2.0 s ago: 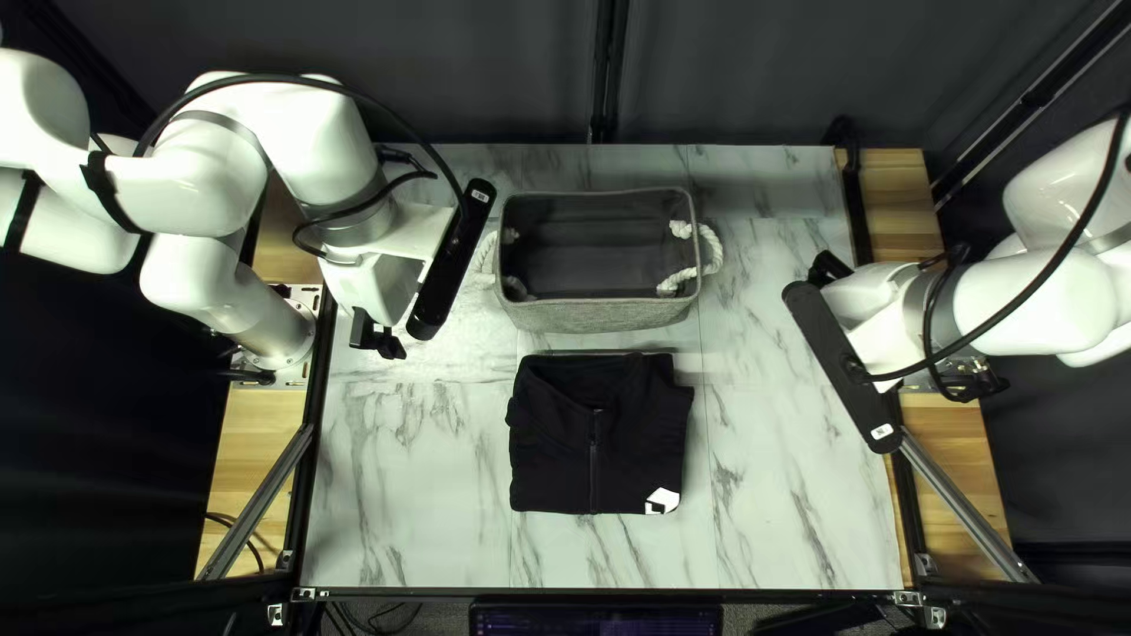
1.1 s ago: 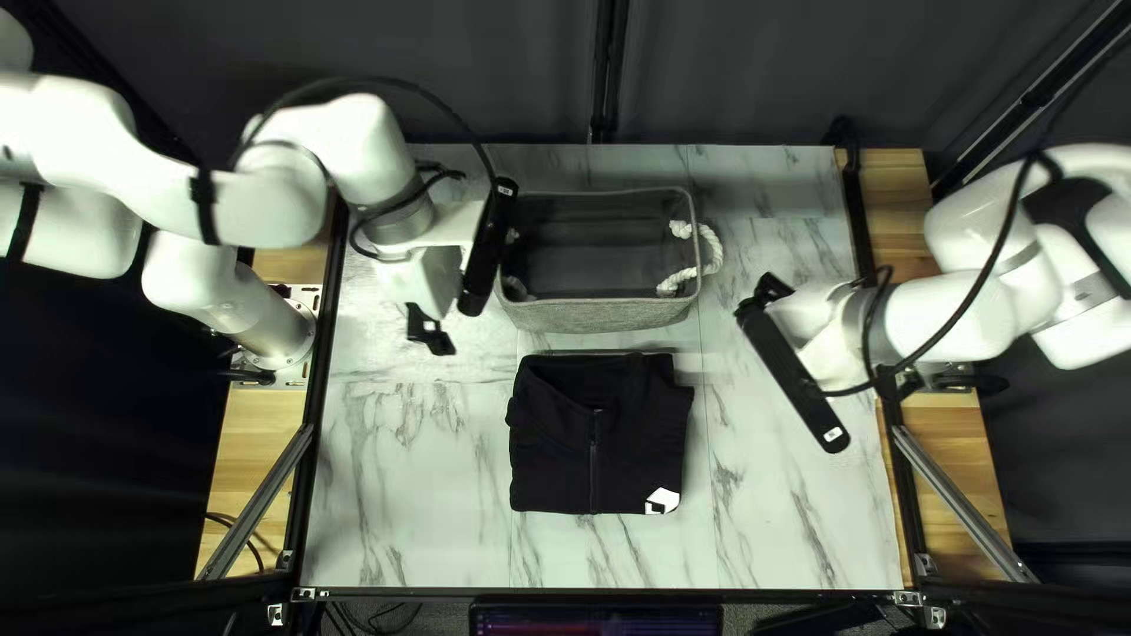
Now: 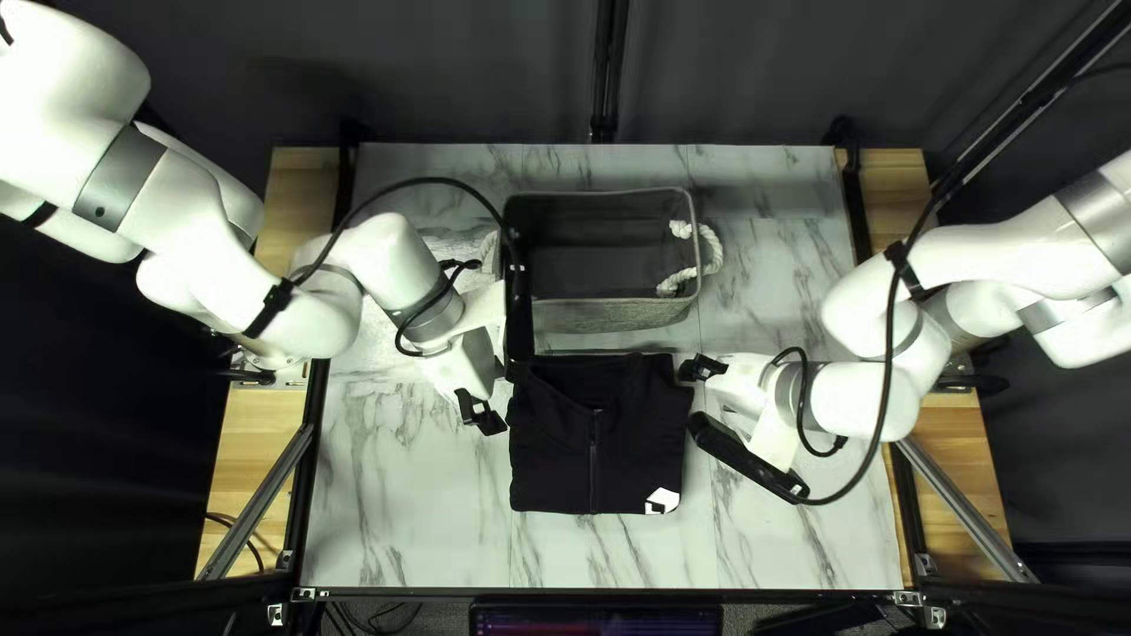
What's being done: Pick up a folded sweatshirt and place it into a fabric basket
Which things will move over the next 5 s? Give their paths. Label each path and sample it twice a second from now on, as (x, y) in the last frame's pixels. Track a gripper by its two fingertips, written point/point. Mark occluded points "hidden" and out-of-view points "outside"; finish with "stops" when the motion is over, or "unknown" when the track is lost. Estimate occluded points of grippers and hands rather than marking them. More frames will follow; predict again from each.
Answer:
left gripper: (504, 431)/(530, 376) (511, 433)/(536, 382) (506, 430)/(526, 377) (498, 431)/(513, 373) (491, 431)/(505, 373) (490, 430)/(504, 373) (491, 430)/(505, 373) (495, 430)/(510, 375) (503, 430)/(519, 380) (511, 431)/(529, 385) (512, 431)/(529, 385)
right gripper: (672, 380)/(696, 419) (672, 380)/(700, 422) (670, 372)/(701, 415) (671, 358)/(713, 405) (672, 358)/(717, 409) (670, 365)/(711, 414) (669, 374)/(704, 418) (663, 382)/(692, 423) (650, 392)/(673, 428) (638, 402)/(654, 434) (633, 404)/(649, 435)

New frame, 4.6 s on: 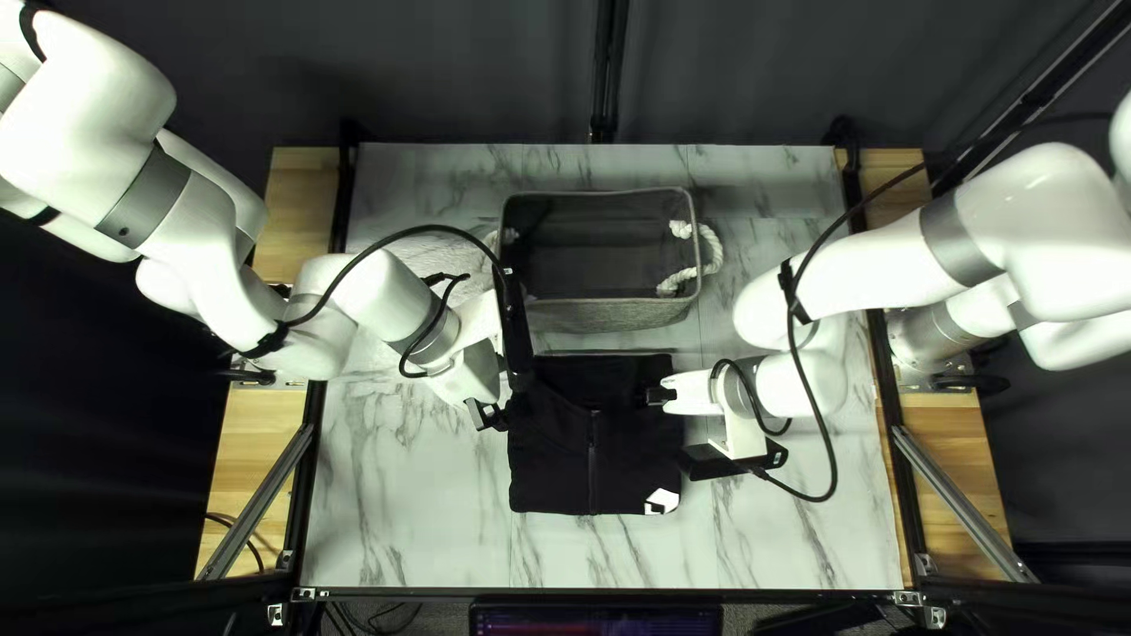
folded black sweatshirt: (596, 435) (595, 435) (594, 435) (596, 434) (597, 433) (596, 433) (595, 433) (594, 433) (595, 430) (601, 422) (606, 391)
left gripper: (512, 431)/(530, 385) (512, 431)/(529, 385) (512, 431)/(528, 385) (516, 431)/(532, 390) (520, 431)/(535, 396) (535, 437)/(547, 402) (546, 437)/(553, 409) (545, 431)/(550, 414) (548, 420)/(551, 415) (546, 418)/(549, 413) (545, 392)/(549, 386)
right gripper: (636, 403)/(652, 435) (633, 404)/(649, 435) (629, 405)/(645, 435) (634, 402)/(648, 431) (638, 399)/(650, 428) (638, 403)/(648, 424) (638, 405)/(644, 420) (637, 408)/(640, 415) (643, 404)/(645, 410) (653, 391)/(655, 396) (658, 355)/(660, 360)

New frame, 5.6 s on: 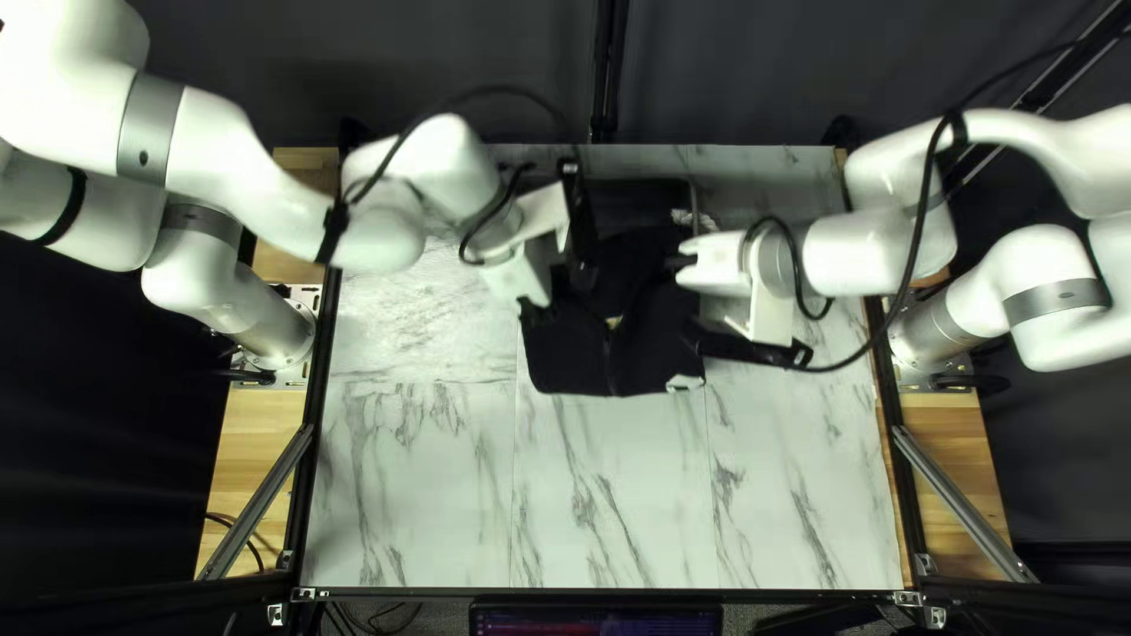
folded black sweatshirt: (611, 314) (606, 267) (599, 224) (597, 192) (596, 178) (589, 217) (585, 252) (585, 271) (581, 279) (583, 279) (592, 276)
gray fabric basket: (599, 249) (598, 246) (597, 244) (596, 242) (596, 240) (592, 257) (589, 271) (589, 283) (585, 291) (586, 291) (594, 288)
left gripper: (548, 316)/(551, 311) (539, 258)/(543, 253) (527, 205)/(532, 200) (525, 159)/(530, 155) (525, 155)/(530, 152) (519, 194)/(525, 191) (520, 231)/(525, 227) (528, 250)/(533, 246) (535, 254)/(540, 251) (537, 260)/(543, 255) (535, 269)/(543, 263)
right gripper: (656, 269)/(657, 274) (658, 213)/(660, 219) (661, 166)/(663, 171) (656, 117)/(658, 122) (633, 113)/(634, 118) (632, 165)/(633, 170) (634, 212)/(635, 217) (637, 242)/(639, 247) (630, 261)/(631, 266) (628, 256)/(630, 262) (634, 238)/(638, 246)

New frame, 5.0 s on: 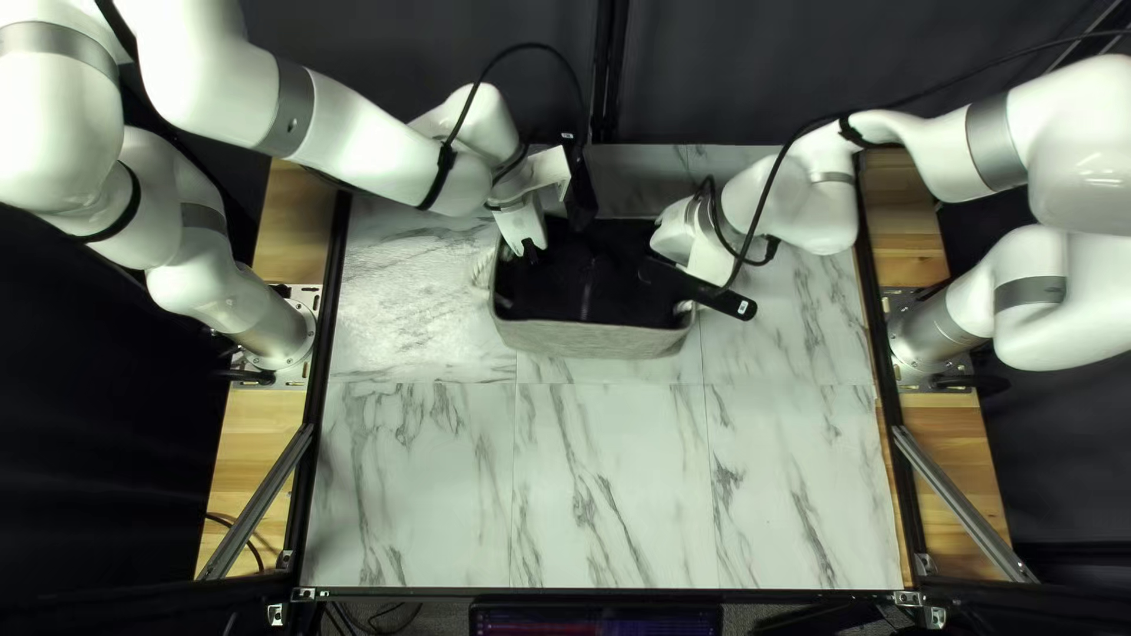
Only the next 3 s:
left gripper: (535, 269)/(543, 263) (530, 275)/(545, 262) (525, 278)/(546, 259) (521, 272)/(548, 246) (507, 263)/(535, 228) (424, 297)/(449, 240) (346, 378)/(396, 300)
right gripper: (634, 238)/(638, 246) (630, 231)/(638, 253) (629, 225)/(641, 259) (637, 219)/(655, 263) (663, 207)/(688, 256) (695, 130)/(730, 191) (725, 62)/(758, 127)

